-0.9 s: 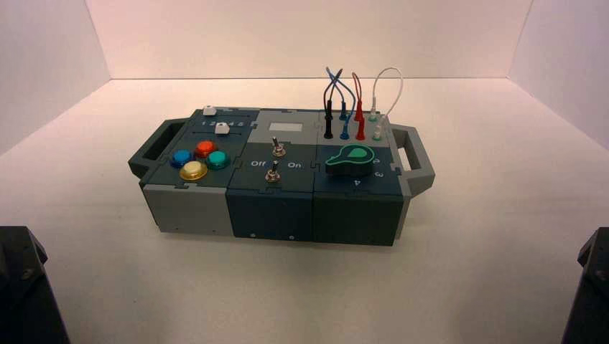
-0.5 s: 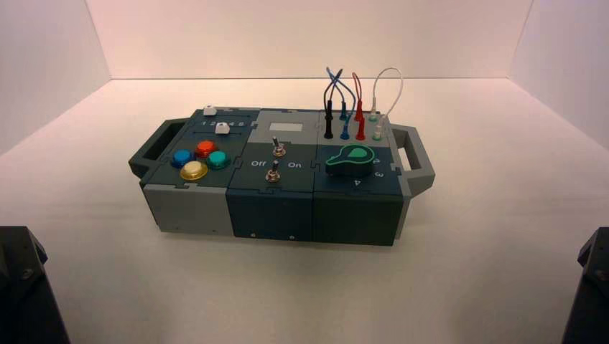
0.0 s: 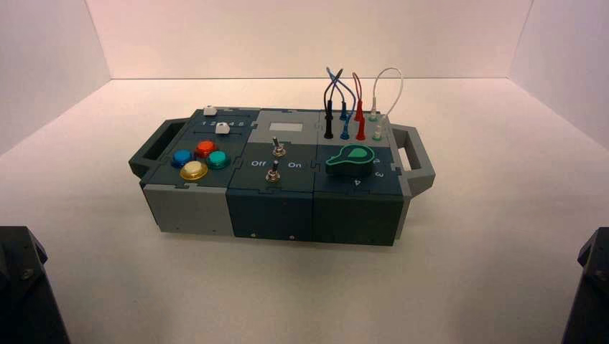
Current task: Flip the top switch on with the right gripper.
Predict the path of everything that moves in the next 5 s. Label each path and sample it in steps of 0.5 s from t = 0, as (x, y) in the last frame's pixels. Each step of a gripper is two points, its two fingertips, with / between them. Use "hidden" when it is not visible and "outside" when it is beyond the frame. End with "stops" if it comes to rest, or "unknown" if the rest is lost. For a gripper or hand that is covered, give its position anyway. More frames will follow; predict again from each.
left gripper: outside outside (122, 22)/(126, 20) (136, 72)/(140, 70) (155, 105)/(159, 103) (165, 118)/(168, 116) (166, 142)/(170, 141) stops
right gripper: outside outside outside (466, 5)/(469, 8) (428, 27)/(431, 30) (397, 36)/(400, 39) (346, 62)/(350, 65) (305, 90)/(309, 92) (275, 112)/(279, 113) (261, 125)/(265, 126) (252, 137)/(256, 137)

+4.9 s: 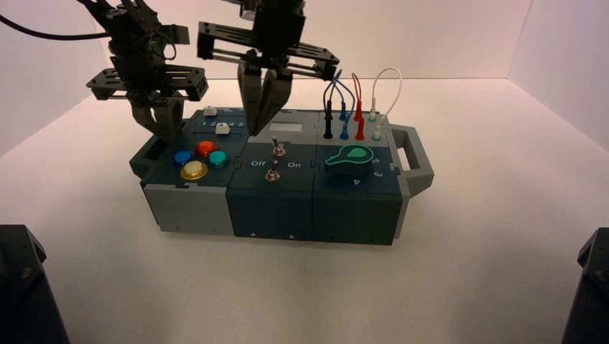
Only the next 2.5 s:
right gripper: (250, 135)/(254, 136) (259, 143)/(263, 144) (266, 150)/(269, 150) (266, 150)/(271, 150) (276, 153)/(280, 153) (278, 144)/(282, 144)

